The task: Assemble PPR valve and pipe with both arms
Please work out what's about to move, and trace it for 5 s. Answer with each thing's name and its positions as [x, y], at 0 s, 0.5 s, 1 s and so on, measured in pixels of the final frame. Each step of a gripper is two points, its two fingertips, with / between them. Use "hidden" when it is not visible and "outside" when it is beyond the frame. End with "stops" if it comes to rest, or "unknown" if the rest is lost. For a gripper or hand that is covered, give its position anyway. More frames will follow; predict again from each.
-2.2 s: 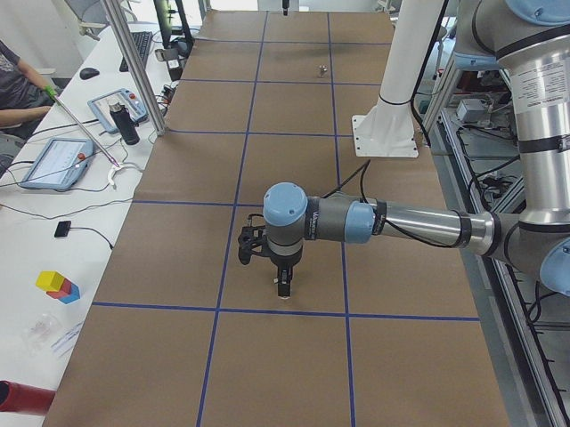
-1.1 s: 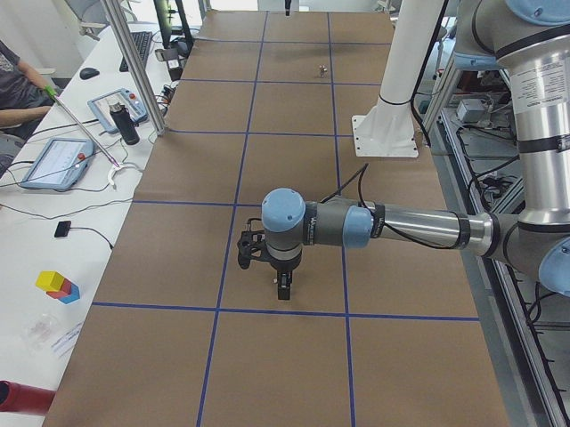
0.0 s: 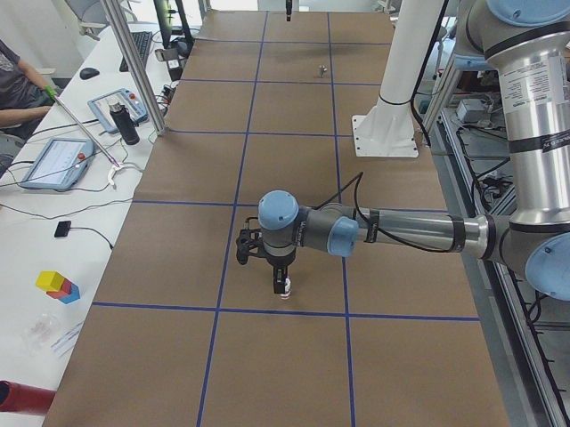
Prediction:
white PPR valve: [284, 287] [284, 287] [284, 287] [284, 287] [284, 287] [284, 287] [277, 255] [273, 197] [275, 150] [275, 129] [274, 119]
robot's left gripper: [281, 288]/[283, 259] [281, 295]/[285, 267] [283, 293]/[287, 267] [281, 299]/[286, 273] [280, 297]/[285, 275] [282, 291]/[283, 281] [276, 267]/[277, 257] [269, 195]/[268, 187] [277, 140]/[275, 134] [277, 120]/[274, 115] [275, 117]/[271, 113]

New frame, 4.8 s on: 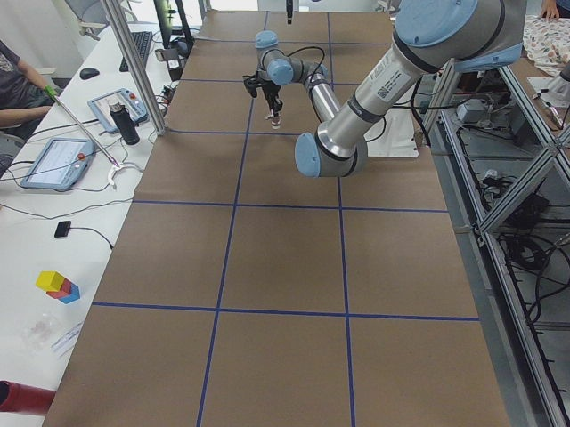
robot's left gripper: [276, 117]/[273, 112] [273, 117]/[269, 113] [271, 119]/[267, 115] [271, 120]/[267, 116] [271, 121]/[267, 117] [271, 122]/[267, 118] [271, 122]/[267, 118] [271, 123]/[267, 119] [273, 123]/[265, 115] [277, 121]/[267, 109] [285, 134]/[278, 119]
robot's right gripper: [290, 25]/[290, 17] [290, 25]/[290, 17] [290, 25]/[290, 17] [290, 25]/[290, 17] [290, 25]/[290, 18] [290, 25]/[290, 18] [290, 25]/[290, 18] [291, 25]/[290, 18] [291, 25]/[290, 18] [290, 30]/[289, 23] [294, 48]/[294, 42]

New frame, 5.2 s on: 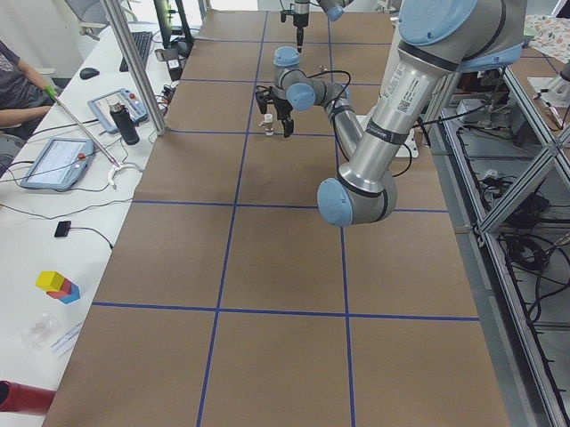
small metal pipe fitting: [322, 70] [322, 70] [322, 70] [322, 70] [322, 70] [322, 70] [322, 70] [316, 70] [311, 69] [297, 80] [282, 91]
robot's left gripper: [286, 137]/[280, 121] [288, 146]/[284, 129] [288, 146]/[284, 129] [288, 147]/[284, 130] [288, 147]/[284, 130] [288, 147]/[284, 131] [288, 147]/[284, 131] [288, 147]/[284, 131] [289, 155]/[286, 138] [282, 178]/[282, 161] [279, 206]/[282, 187]
robot's right gripper: [300, 53]/[299, 46] [318, 66]/[315, 58] [323, 69]/[319, 61] [324, 70]/[320, 63] [325, 71]/[322, 64] [325, 72]/[322, 66] [325, 71]/[323, 69] [323, 70]/[322, 67] [313, 72]/[312, 70] [293, 80]/[293, 77] [276, 94]/[278, 91]

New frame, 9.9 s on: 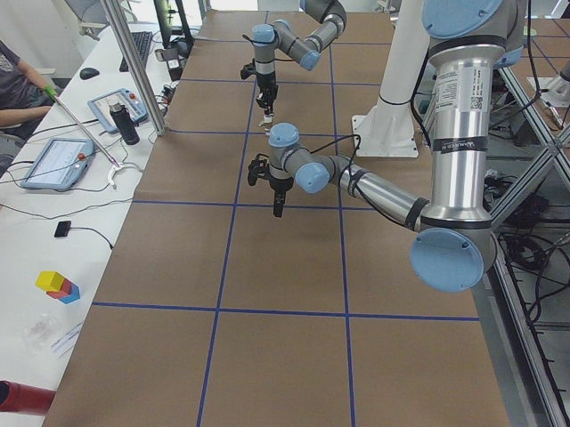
robot's left gripper: [278, 216]/[282, 196] [278, 216]/[282, 196] [278, 216]/[282, 196] [277, 216]/[281, 195] [271, 227]/[276, 205] [255, 267]/[264, 242] [255, 295]/[263, 266] [258, 298]/[265, 267] [259, 297]/[264, 266] [259, 298]/[264, 268] [254, 289]/[258, 258]
robot's right gripper: [269, 115]/[272, 112] [267, 116]/[273, 110] [265, 114]/[275, 105] [271, 90]/[279, 82] [279, 64]/[282, 57] [286, 36]/[285, 29] [287, 25]/[286, 18] [284, 18]/[284, 12] [281, 14]/[281, 7] stops

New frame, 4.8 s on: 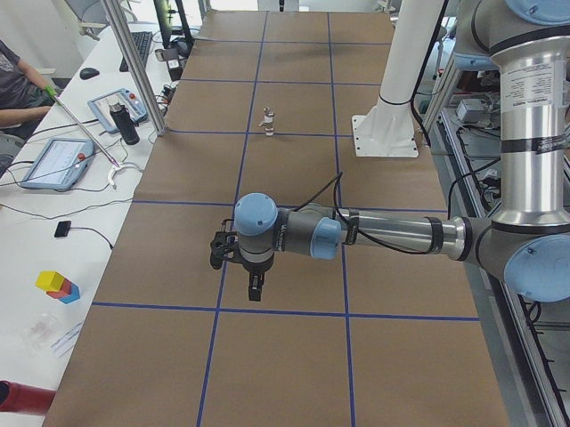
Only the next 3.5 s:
robot's left gripper: [257, 295]/[261, 264] [254, 292]/[257, 262] [260, 300]/[265, 270] [268, 298]/[274, 268] [280, 302]/[285, 271] stops

